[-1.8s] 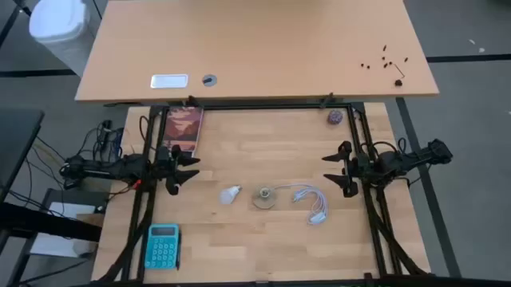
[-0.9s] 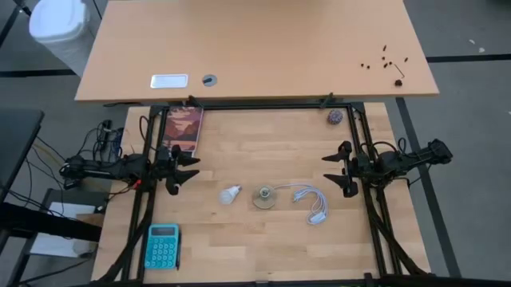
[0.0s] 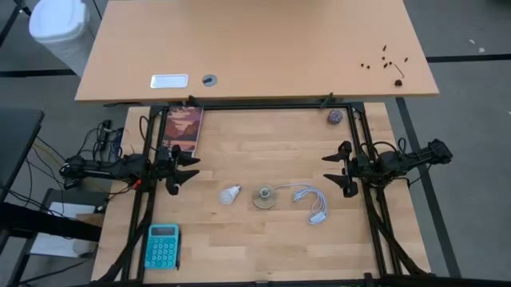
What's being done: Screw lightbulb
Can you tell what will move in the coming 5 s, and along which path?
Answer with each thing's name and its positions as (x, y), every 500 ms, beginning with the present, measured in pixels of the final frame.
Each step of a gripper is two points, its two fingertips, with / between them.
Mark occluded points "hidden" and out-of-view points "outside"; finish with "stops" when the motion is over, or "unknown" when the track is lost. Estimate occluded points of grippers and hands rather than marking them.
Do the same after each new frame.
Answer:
robot's left gripper: (201, 162)/(200, 172) (201, 162)/(200, 172) (201, 162)/(200, 172) (201, 162)/(200, 172) (200, 160)/(199, 170) (195, 156)/(189, 160) (189, 152)/(180, 154) (185, 141)/(176, 142) (167, 120)/(160, 124) (173, 110)/(169, 115) (185, 115)/(185, 120)
robot's right gripper: (323, 174)/(322, 159) (323, 174)/(322, 159) (323, 174)/(322, 159) (323, 174)/(322, 159) (323, 174)/(322, 159) (323, 174)/(322, 159) (323, 174)/(322, 159) (324, 173)/(323, 158) (339, 156)/(337, 141) (348, 138)/(344, 125) (328, 127)/(321, 116)

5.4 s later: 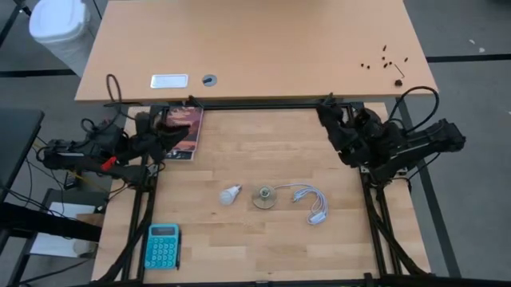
robot's left gripper: (192, 128)/(191, 133) (195, 138)/(189, 146) (209, 130)/(206, 140) (206, 102)/(208, 114) (211, 102)/(213, 113) (204, 117)/(209, 129) (200, 144)/(206, 156) (214, 171)/(218, 184) (208, 180)/(214, 190) (202, 181)/(208, 190) (210, 197)/(215, 204)
robot's right gripper: (324, 118)/(316, 105) (290, 125)/(286, 110) (257, 133)/(260, 119) (264, 126)/(266, 111) (263, 118)/(266, 104) (261, 124)/(265, 112) (265, 140)/(270, 129) (265, 151)/(271, 137) (272, 163)/(277, 150) (271, 161)/(276, 149) (269, 155)/(274, 143)

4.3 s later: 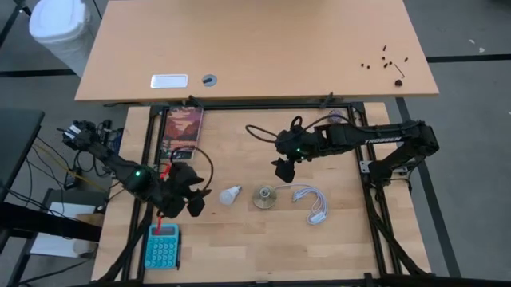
robot's left gripper: (204, 180)/(211, 190) (208, 192)/(214, 200) (213, 198)/(218, 204) (215, 197)/(222, 206) (216, 195)/(223, 207) (219, 198)/(226, 210) (221, 191)/(231, 204) (225, 187)/(236, 199) (228, 180)/(238, 193) stops
robot's right gripper: (272, 163)/(277, 150) (269, 154)/(274, 142) (270, 153)/(275, 141) (276, 158)/(279, 145) (276, 156)/(280, 144) (275, 155)/(279, 144) (275, 153)/(279, 143) stops

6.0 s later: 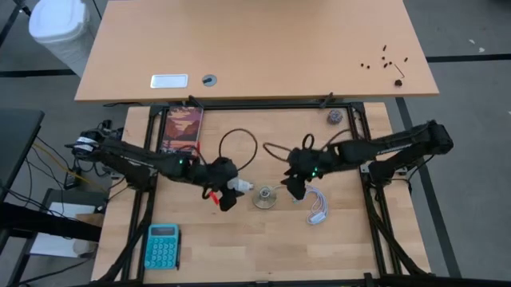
white light bulb: (239, 185) (237, 181) (242, 179) (242, 183) (238, 184) (234, 184) (233, 183) (232, 182) (232, 181) stops
round lamp socket base: (264, 197) (264, 197) (264, 197) (264, 197) (254, 195) (244, 194) (240, 189) (238, 187) (238, 186) (239, 195) (238, 194)
white power cord with switch: (310, 203) (310, 203) (310, 203) (310, 203) (306, 203) (303, 203) stops
robot's left gripper: (240, 181)/(244, 193) (238, 178)/(241, 191) (242, 175)/(244, 188) (241, 179)/(242, 192) (233, 179)/(233, 192) (226, 177)/(228, 190) (225, 174)/(227, 188) stops
robot's right gripper: (281, 183)/(284, 175) (281, 192)/(284, 186) (283, 188)/(286, 181) (271, 200)/(273, 192) (250, 202)/(252, 197) (247, 196)/(248, 192) (244, 193)/(245, 190) (242, 193)/(243, 189) (247, 191)/(248, 187) (248, 198)/(249, 195) (244, 187)/(245, 184)

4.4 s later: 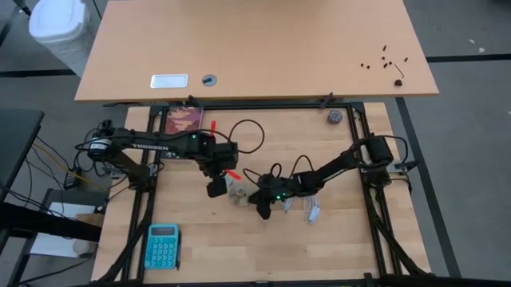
white light bulb: (229, 181) (228, 181) (228, 181) (228, 181) (227, 181) (227, 179) (230, 173) (235, 173) (238, 173) stops
round lamp socket base: (240, 195) (238, 195) (238, 194) (237, 194) (237, 194) (238, 187) (239, 181) stops
robot's left gripper: (221, 174)/(223, 187) (223, 173)/(225, 187) (222, 173)/(223, 187) (222, 172)/(223, 185) (222, 171)/(223, 185) (223, 170)/(223, 184) (225, 165)/(227, 179) (229, 166)/(230, 180) (233, 164)/(234, 178) (239, 163)/(240, 176) (238, 162)/(239, 176)
robot's right gripper: (248, 200)/(249, 197) (243, 192)/(244, 189) (248, 205)/(248, 202) (238, 208)/(238, 206) (234, 200)/(234, 199) (238, 186)/(238, 186) (240, 183)/(240, 183) (250, 178)/(250, 178) (244, 171)/(244, 171) (245, 171)/(245, 171) (249, 173)/(249, 173)

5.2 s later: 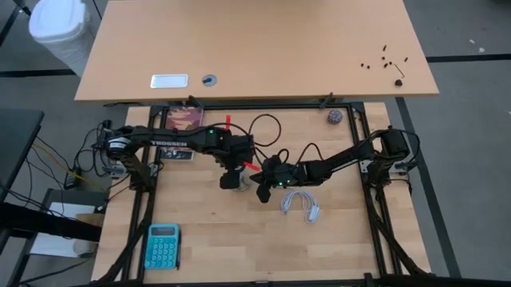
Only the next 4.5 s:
robot's left gripper: (239, 162)/(238, 176) (242, 161)/(238, 175) (244, 164)/(235, 175) (246, 166)/(236, 176) stops
robot's right gripper: (250, 177)/(250, 177) (256, 183)/(256, 183) (281, 190)/(281, 190) (283, 191)/(283, 191) (280, 194)/(280, 193) (259, 189)/(261, 181) (240, 185)/(243, 174) stops

